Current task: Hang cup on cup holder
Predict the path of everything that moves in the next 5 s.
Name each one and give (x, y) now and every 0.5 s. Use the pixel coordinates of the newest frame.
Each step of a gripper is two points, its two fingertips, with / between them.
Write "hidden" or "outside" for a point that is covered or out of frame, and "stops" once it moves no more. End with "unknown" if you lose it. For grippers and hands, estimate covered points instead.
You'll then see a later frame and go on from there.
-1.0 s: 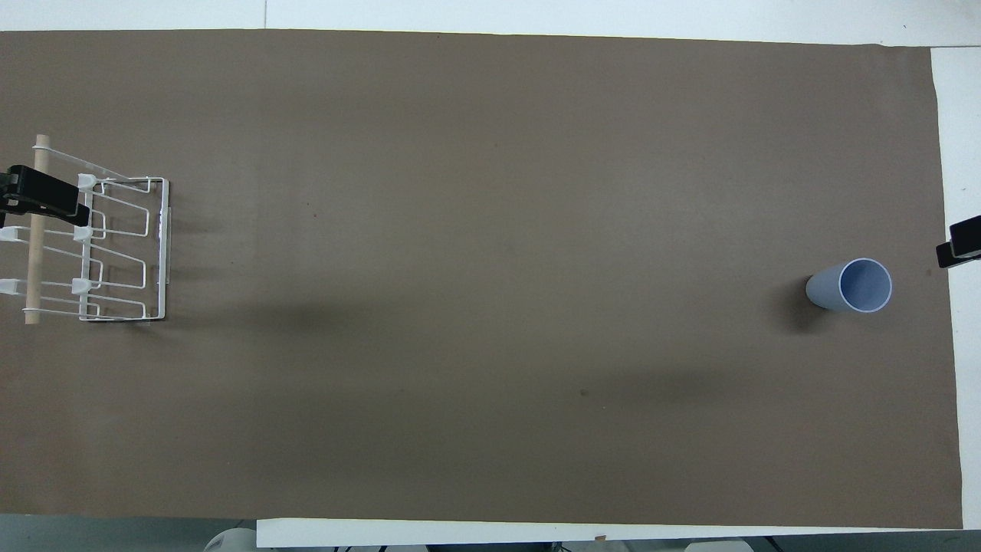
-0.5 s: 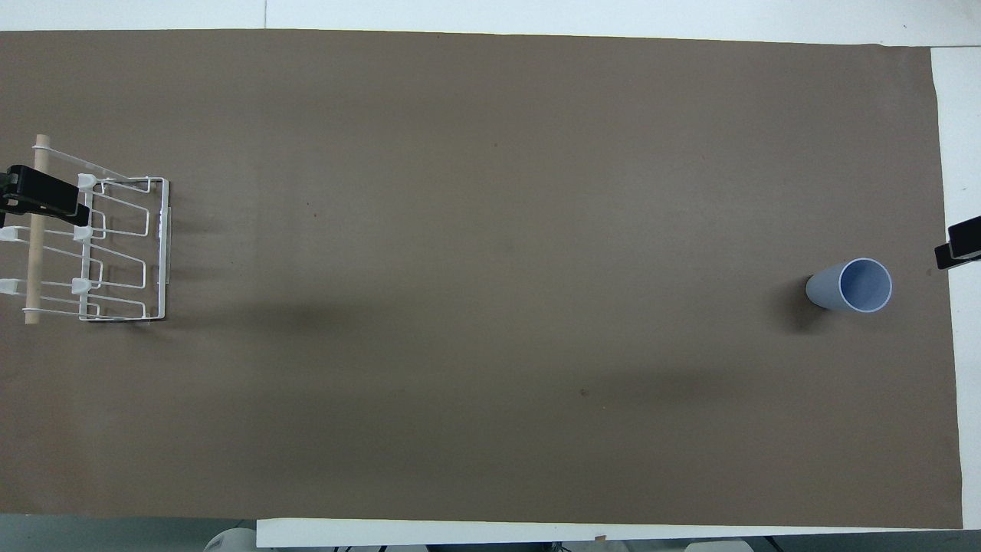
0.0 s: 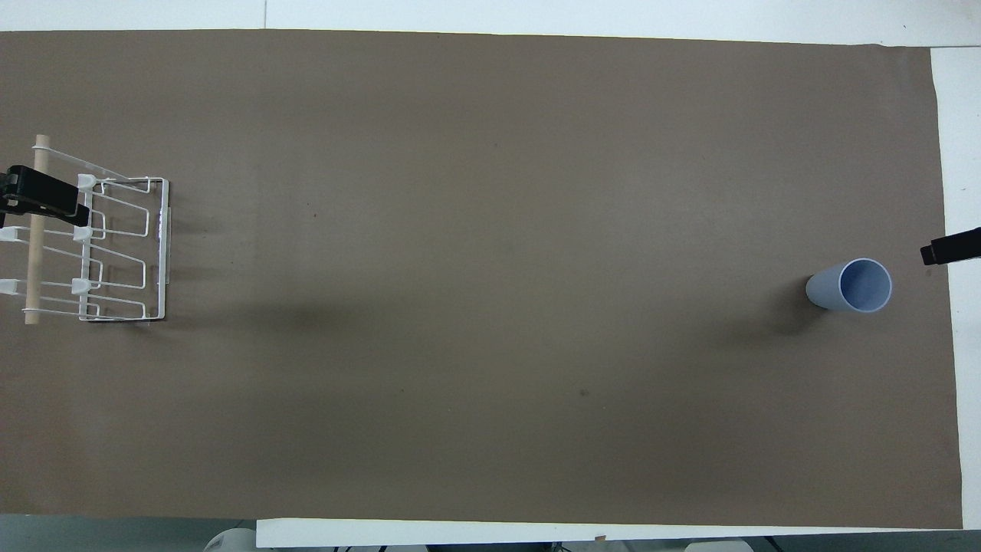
light blue cup: (849, 285) (849, 285) (849, 285) (847, 283) (837, 274) (708, 241) (519, 219) (453, 233) (451, 235) (450, 236) (399, 238)
robot's left gripper: (78, 216)/outside (78, 216)/outside (78, 216)/outside (78, 216)/outside (79, 219)/outside (169, 189)/(109, 243) (315, 193)/(288, 275) (374, 189)/(365, 276) (414, 205)/(410, 284) (433, 212)/(431, 270) (377, 209)/(372, 264)
robot's right gripper: outside/(929, 256) (934, 267)/(875, 279) (898, 278)/(846, 290) (868, 285)/(853, 290) (864, 277)/(862, 278) (718, 241)/(717, 241) (529, 234)/(527, 233) (467, 253)/(465, 252) (469, 253)/(467, 251) (472, 254)/(470, 253) (529, 242)/(501, 224)

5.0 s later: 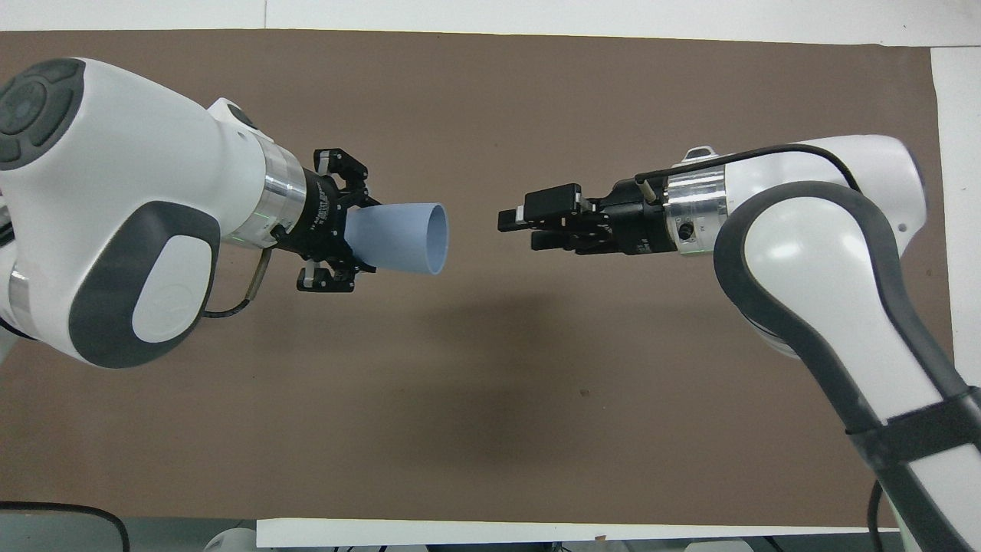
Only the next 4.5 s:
light blue cup: (397, 238) (263, 243) (128, 169) (54, 141) (63, 152) hidden hidden (118, 192) stops
robot's left gripper: (373, 209)/(368, 264) (233, 208)/(214, 258) (101, 131)/(77, 178) (23, 109)/(7, 160) (50, 130)/(34, 178) (92, 148)/(65, 201) (43, 118)/(2, 174) (32, 156)/outside (51, 211)/outside (53, 224)/outside
robot's right gripper: (534, 240)/(505, 223) (750, 195)/(689, 194) outside/(916, 229) outside/(902, 244) outside/(908, 247) outside/(911, 249) stops

